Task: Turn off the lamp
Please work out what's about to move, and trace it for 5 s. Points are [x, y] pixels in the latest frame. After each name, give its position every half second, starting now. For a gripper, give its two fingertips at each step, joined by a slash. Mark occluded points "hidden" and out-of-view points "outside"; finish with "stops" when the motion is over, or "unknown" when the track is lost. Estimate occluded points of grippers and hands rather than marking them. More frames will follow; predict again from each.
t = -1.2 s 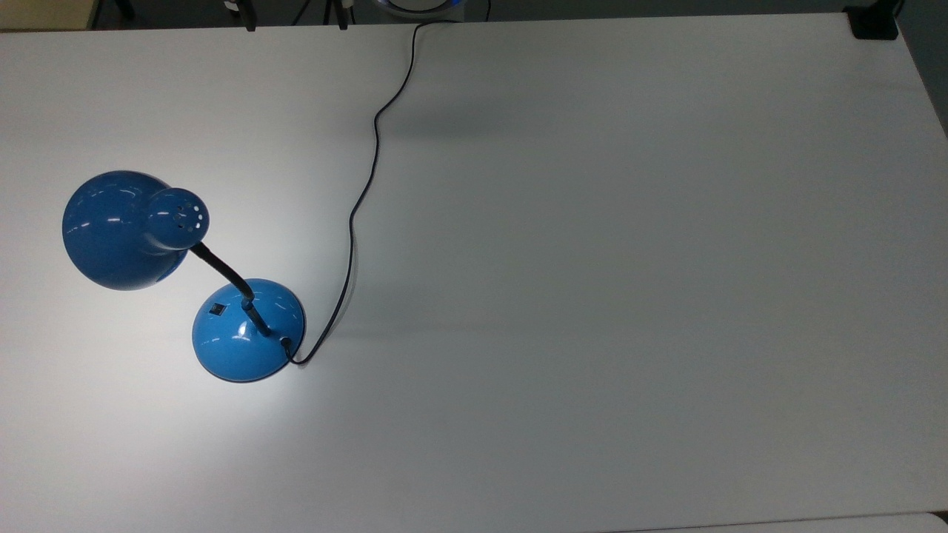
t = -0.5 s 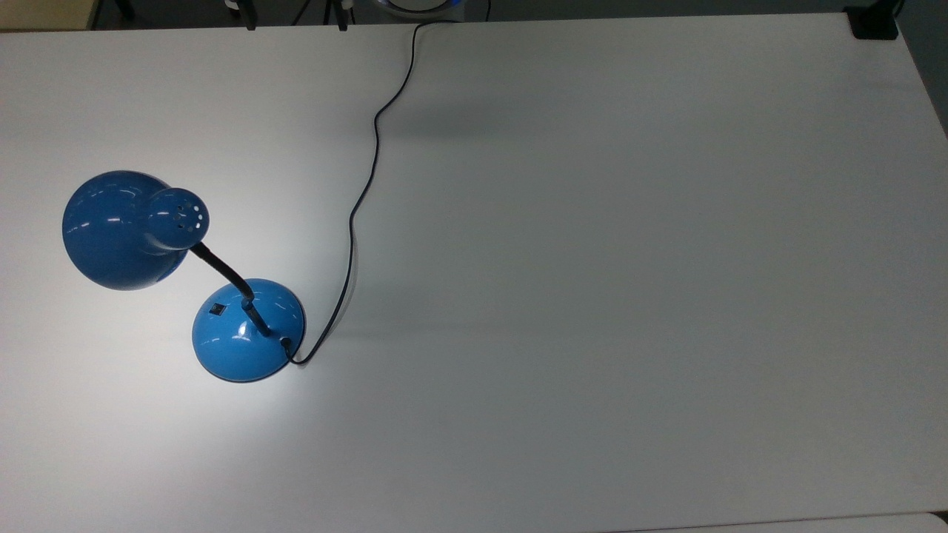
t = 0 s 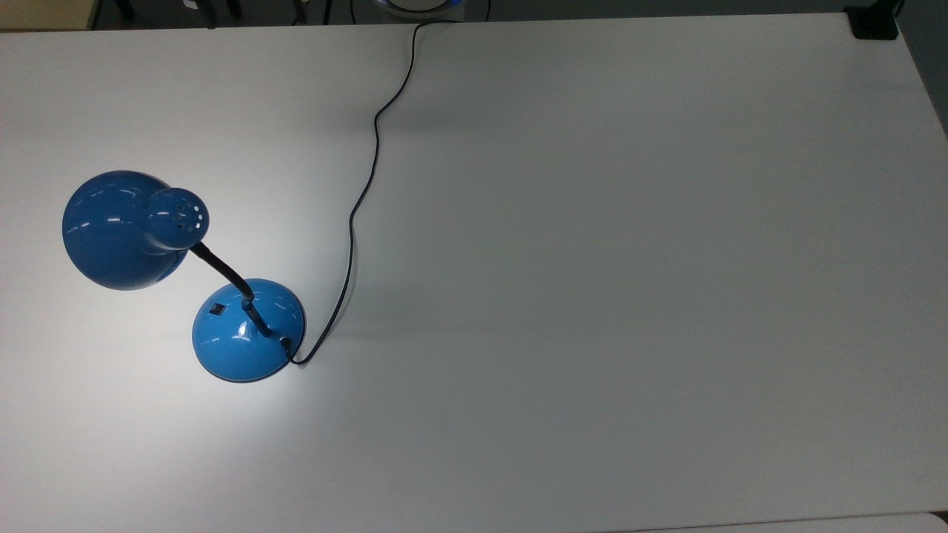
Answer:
gripper: [217, 21]/[299, 17] [127, 41]/[204, 32] [147, 165]/[165, 165] [179, 234]/[179, 234] [197, 269]/[197, 269] [215, 297]/[215, 297] [221, 305]/[222, 306] [221, 306]/[221, 306] [211, 303]/[211, 303] stops

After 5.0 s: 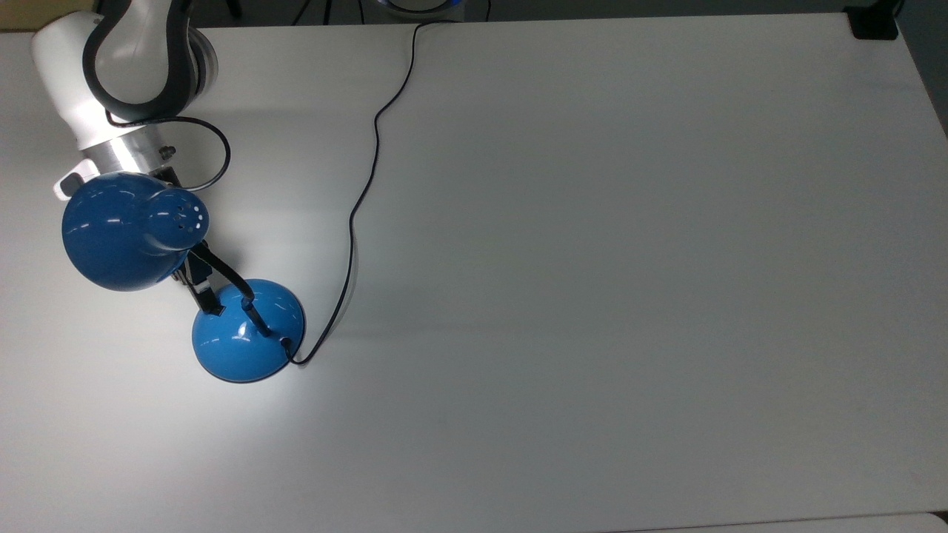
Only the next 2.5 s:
gripper: [211, 304]/[211, 304] [211, 309]/[211, 309] [194, 291]/[194, 291] [148, 144]/[154, 143] [118, 8]/[167, 5] outside

